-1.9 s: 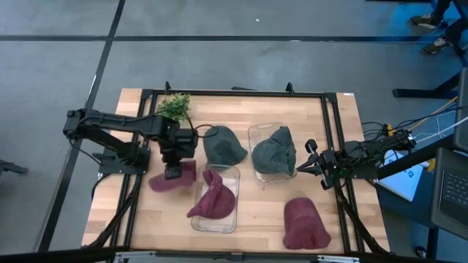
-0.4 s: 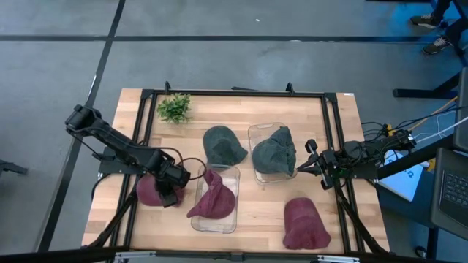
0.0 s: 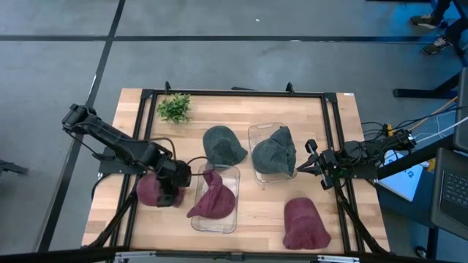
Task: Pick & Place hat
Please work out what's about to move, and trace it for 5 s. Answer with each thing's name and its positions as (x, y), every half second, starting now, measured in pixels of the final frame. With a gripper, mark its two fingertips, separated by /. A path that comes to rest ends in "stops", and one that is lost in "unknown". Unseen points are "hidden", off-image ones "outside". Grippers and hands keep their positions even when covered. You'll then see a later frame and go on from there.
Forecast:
maroon cap: (159, 190) (159, 189) (159, 190) (160, 190) (160, 190) (160, 190) (162, 189) (171, 192) (166, 197) (162, 202) (161, 204)
robot's left gripper: (178, 195)/(176, 202) (185, 182)/(179, 188) (186, 186)/(179, 187) (183, 188)/(176, 189) (181, 188)/(175, 190) (176, 190)/(176, 190) (181, 187)/(181, 187) (193, 183)/(193, 183) (194, 179)/(194, 179) (179, 183)/(179, 183) (180, 184)/(179, 188)

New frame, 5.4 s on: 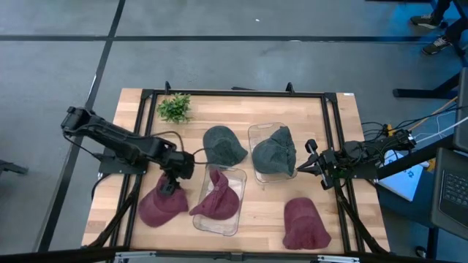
maroon cap: (162, 203) (162, 203) (163, 203) (170, 201) (178, 199) (183, 189) (186, 165) (194, 154) (204, 168) (214, 181) (225, 192)
robot's left gripper: (184, 179)/(180, 188) (182, 183)/(177, 192) (184, 188)/(177, 196) (185, 189)/(182, 192) (183, 186)/(183, 186) (179, 176)/(179, 176) (177, 160)/(177, 161) (185, 147)/(185, 148) (200, 168)/(200, 169) (211, 180)/(211, 180) (222, 185)/(222, 185)

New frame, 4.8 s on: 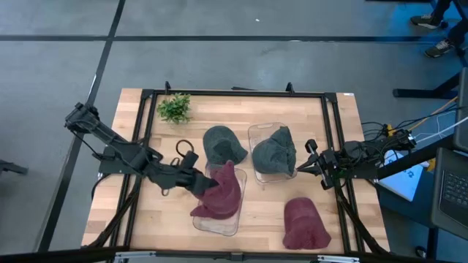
maroon cap: (220, 189) (232, 197) (229, 196) (223, 193) (216, 190) (216, 191) (216, 197) (217, 201) stops
robot's left gripper: (217, 182)/(217, 182) (229, 191)/(229, 191) (233, 184)/(233, 184) (221, 192)/(221, 192) (212, 178)/(212, 178) (208, 181)/(209, 181) (211, 192)/(212, 192) (213, 193)/(216, 199) (217, 184)/(212, 194) (204, 179)/(198, 190) (187, 172)/(180, 182)

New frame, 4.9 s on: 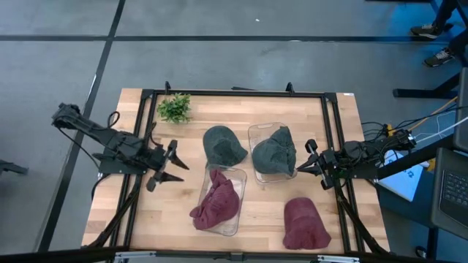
robot's left gripper: (189, 170)/(184, 180) (186, 171)/(180, 181) (186, 162)/(182, 173) (185, 152)/(183, 163) stops
robot's right gripper: (297, 171)/(297, 170) (297, 171)/(297, 170) (297, 171)/(297, 170) (297, 171)/(297, 170) (297, 171)/(297, 170) (297, 171)/(297, 170) (297, 171)/(297, 169) (303, 167)/(303, 166) (309, 174)/(309, 173) (320, 210)/(315, 203) (315, 243)/(316, 234)

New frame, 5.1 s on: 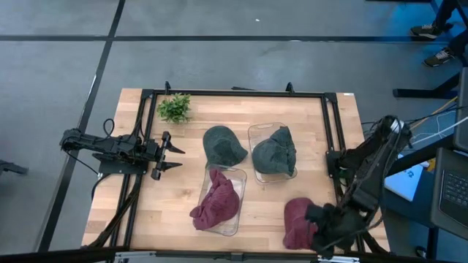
maroon cap: (305, 224) (305, 224) (305, 224) (301, 224) (297, 223) (289, 224) (283, 224) (278, 226) (272, 229) (268, 224) (258, 208)
robot's right gripper: (313, 245)/(315, 237) (303, 252)/(309, 245) (298, 252)/(305, 242) (294, 248)/(300, 238) (293, 243)/(295, 239) (284, 248)/(285, 247) (278, 242)/(278, 242) (276, 241)/(276, 240) (279, 238)/(279, 237) (283, 230)/(283, 230) (273, 206)/(273, 206)

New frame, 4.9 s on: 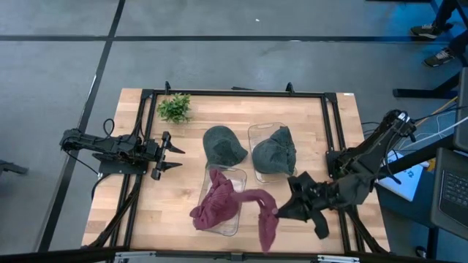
maroon cap: (262, 213) (241, 188) (234, 190) (227, 192) (221, 193) (221, 196) (228, 209) (225, 200) (221, 194) stops
robot's right gripper: (276, 214)/(276, 214) (251, 192)/(251, 192) (232, 199)/(232, 199) (221, 197)/(221, 197) (216, 199)/(216, 199) (226, 196)/(226, 196) (237, 210)/(237, 210) (232, 206)/(232, 205) (226, 195)/(226, 195) (218, 207)/(218, 207) (217, 200)/(217, 200)

